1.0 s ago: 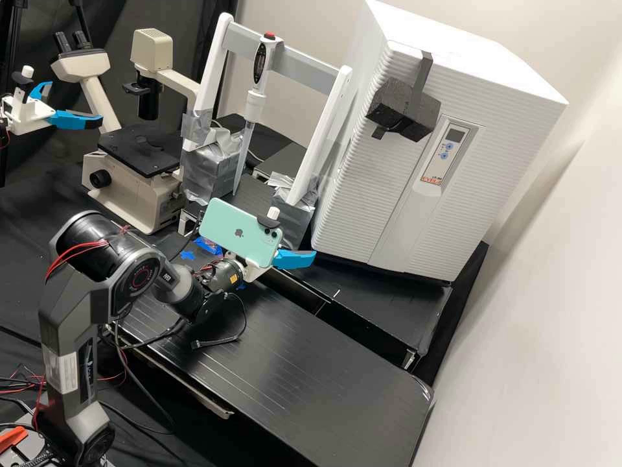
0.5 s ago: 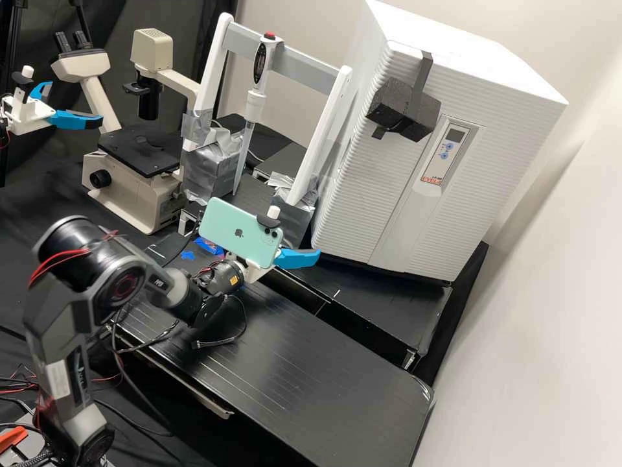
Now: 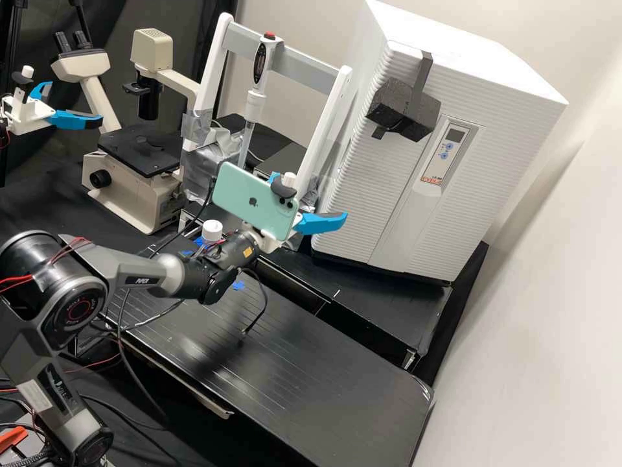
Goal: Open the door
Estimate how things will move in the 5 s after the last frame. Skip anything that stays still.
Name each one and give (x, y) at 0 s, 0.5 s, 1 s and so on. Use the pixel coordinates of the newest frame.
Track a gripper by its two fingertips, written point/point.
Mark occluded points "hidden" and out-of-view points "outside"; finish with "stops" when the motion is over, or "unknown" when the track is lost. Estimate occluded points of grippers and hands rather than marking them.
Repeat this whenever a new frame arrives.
right gripper: (347, 214)/(288, 176) (384, 199)/(327, 161) (398, 189)/(339, 151) (399, 191)/(341, 153) (400, 188)/(342, 151) (401, 184)/(344, 146) (405, 187)/(347, 149) (400, 181)/(344, 148) (395, 177)/(338, 145) (387, 170)/(330, 143) (381, 165)/(324, 141)

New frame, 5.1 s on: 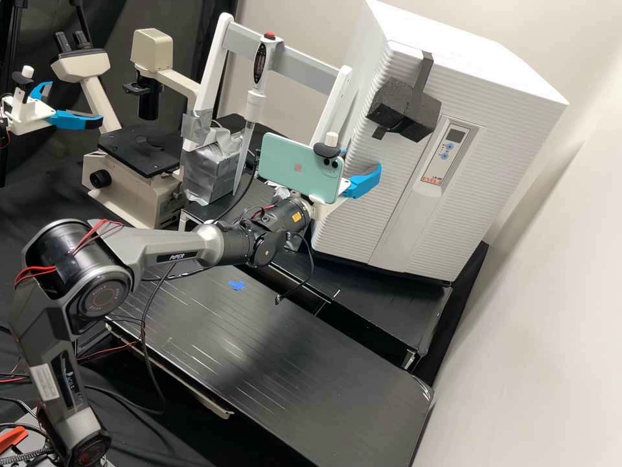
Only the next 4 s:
white incubator door: (431, 167) (431, 167) (433, 169) (434, 172) (439, 179) (447, 187) (454, 194) (460, 199) (465, 204)
right gripper: (380, 164)/(323, 140) (380, 164)/(323, 140) (379, 171)/(339, 153) (378, 177)/(351, 164) (386, 192)/(359, 174) (400, 213)/(360, 182) (383, 216)/(332, 178) (338, 203)/(281, 172) (293, 191)/(230, 165)

